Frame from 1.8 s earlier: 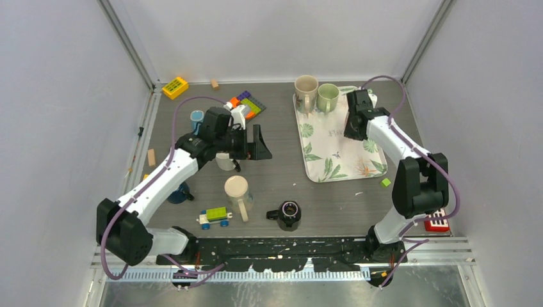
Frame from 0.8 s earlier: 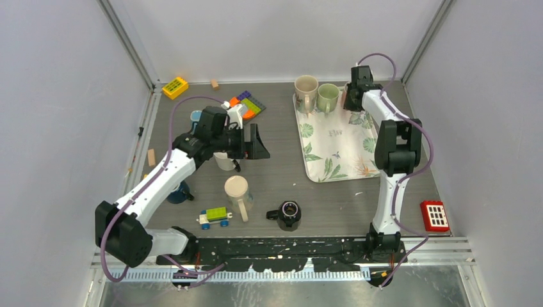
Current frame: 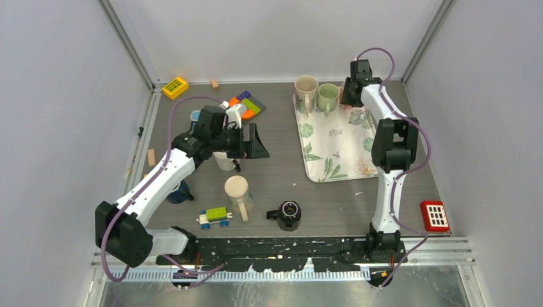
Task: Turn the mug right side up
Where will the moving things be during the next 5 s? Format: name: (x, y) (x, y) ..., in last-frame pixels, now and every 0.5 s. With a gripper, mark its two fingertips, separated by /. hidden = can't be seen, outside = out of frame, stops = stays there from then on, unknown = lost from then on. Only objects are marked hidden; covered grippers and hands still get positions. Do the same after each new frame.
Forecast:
black mug: (288, 215) (288, 215) (288, 215) (288, 215) (288, 215) (288, 215) (290, 192) (291, 167) (291, 161) stops
robot's left gripper: (251, 154)/(268, 154) (251, 157)/(268, 157) (270, 181)/(288, 194) (277, 197)/(294, 217) (281, 198)/(297, 219) (284, 200)/(299, 218) (281, 170)/(300, 177) (282, 151)/(305, 155) (279, 155)/(302, 163) (280, 160)/(296, 169) (283, 163)/(291, 168)
robot's right gripper: (345, 104)/(353, 106) (344, 109)/(364, 115) (330, 121)/(353, 128) (333, 126)/(356, 134) (333, 129)/(356, 137) (333, 129)/(356, 137) (332, 128)/(356, 136) (329, 128)/(352, 137) stops

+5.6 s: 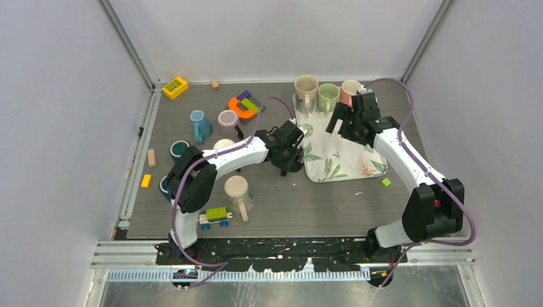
black mug: (292, 160) (292, 160) (292, 160) (292, 160) (292, 160) (292, 157) (291, 149) (290, 138) (292, 111) (296, 94) (297, 86)
robot's left gripper: (285, 167)/(288, 169) (285, 168)/(289, 169) (284, 167)/(290, 170) (285, 164)/(291, 167) (284, 163)/(290, 167) (285, 164)/(290, 168) (287, 162)/(289, 164) (284, 146)/(287, 147) (285, 124)/(288, 125) (292, 110)/(295, 110) (296, 105)/(297, 105)
robot's right gripper: (328, 130)/(351, 138) (328, 130)/(350, 138) (327, 130)/(350, 138) (327, 131)/(349, 139) (326, 131)/(348, 139) (326, 131)/(349, 139) (325, 134)/(347, 142) (320, 132)/(341, 141) (304, 124)/(316, 128) (294, 125)/(300, 125) (293, 112)/(292, 114)

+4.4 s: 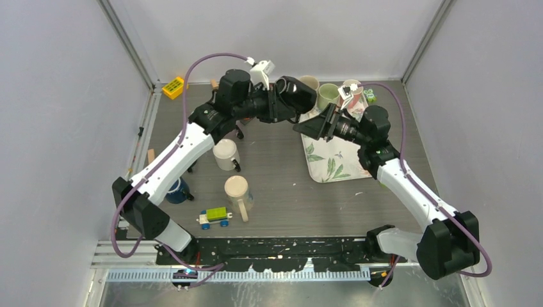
black mug: (296, 95) (297, 87) (298, 85) (299, 87) (299, 91) (303, 96) (318, 113) (325, 121) (339, 129) (350, 133) (355, 129)
robot's left gripper: (291, 112)/(294, 113) (295, 105)/(297, 105) (298, 104)/(299, 104) (297, 107)/(298, 107) (298, 112)/(299, 112) (298, 113)/(303, 111) (291, 119)/(301, 116) (279, 132)/(292, 130) (270, 146)/(283, 147) (266, 149)/(280, 151) (264, 150)/(279, 153)
robot's right gripper: (294, 126)/(301, 126) (294, 113)/(293, 115) (294, 111)/(292, 112) (293, 114)/(292, 115) (294, 119)/(295, 119) (298, 120)/(300, 121) (312, 135)/(316, 136) (324, 137)/(328, 138) (343, 134)/(348, 136) (346, 134)/(350, 135) (353, 126)/(357, 128)

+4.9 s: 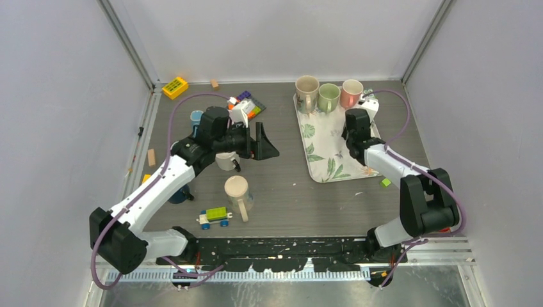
black mug: (355, 130) (358, 123) (361, 115) (362, 110) (363, 105) stops
white mug with black handle: (227, 156) (227, 156) (227, 156) (227, 156) (227, 156) (227, 156) (227, 156) (227, 156) (225, 156) (217, 155) (215, 154)
robot's left gripper: (265, 150)/(279, 152) (263, 150)/(278, 154) (263, 151)/(278, 154) (263, 151)/(278, 155) (262, 151)/(278, 155) (249, 153)/(268, 155) (213, 157)/(238, 148) (214, 162)/(236, 149) (219, 165)/(239, 151) (211, 161)/(225, 150) (211, 165)/(224, 154)
robot's right gripper: (351, 128)/(356, 130) (356, 118)/(360, 120) (353, 116)/(357, 118) (348, 129)/(357, 132) (347, 121)/(360, 125) (337, 123)/(359, 131) (304, 136)/(327, 142) (301, 139)/(323, 145) (298, 140)/(320, 145) stops

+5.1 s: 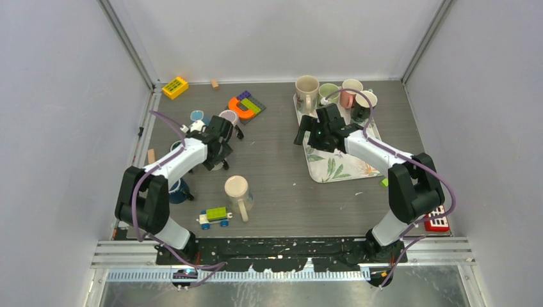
white mug with black handle: (216, 154) (215, 154) (214, 153) (213, 152) (213, 150) (218, 140) (223, 131) (234, 112) (249, 97) (257, 93) (259, 93)
robot's left gripper: (213, 164)/(225, 155) (218, 162)/(223, 157) (220, 160)/(223, 157) (221, 160)/(223, 158) (220, 159)/(222, 157) (219, 153)/(222, 151) (226, 145)/(229, 143) (239, 127)/(241, 125) (256, 111)/(257, 109) (264, 109)/(265, 107) (266, 108)/(266, 106)
robot's right gripper: (296, 142)/(317, 148) (295, 143)/(317, 148) (295, 143)/(317, 148) (295, 143)/(317, 148) (295, 143)/(317, 148) (294, 142)/(315, 148) (285, 135)/(304, 143) (271, 120)/(282, 131) (267, 117)/(271, 126) (267, 111)/(268, 118) (271, 104)/(271, 109)

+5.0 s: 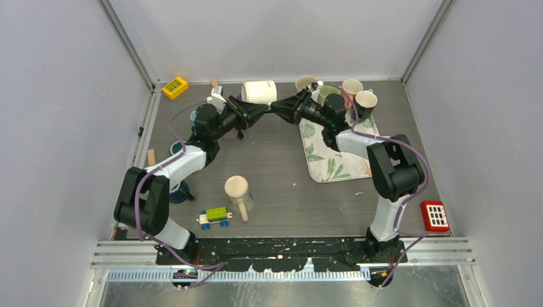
white mug with black handle: (260, 92) (263, 94) (266, 95) (278, 104) (296, 118) (317, 125) (327, 130) (333, 133) (339, 128) (342, 123) (342, 120)
robot's left gripper: (266, 108)/(266, 106) (271, 110)/(271, 108) (274, 111)/(274, 109) (284, 122)/(285, 115) (296, 137)/(298, 129) (311, 142)/(314, 136) (309, 146)/(313, 140) (301, 140)/(307, 135) (290, 130)/(298, 127) (273, 131)/(283, 129) (269, 131)/(280, 129)
robot's right gripper: (271, 104)/(271, 109) (271, 106)/(271, 110) (273, 108)/(274, 111) (283, 116)/(286, 119) (300, 130)/(303, 132) (317, 134)/(321, 136) (324, 139)/(329, 141) (332, 138)/(337, 139) (337, 132)/(341, 134) (341, 127)/(345, 127) (339, 122)/(343, 123)

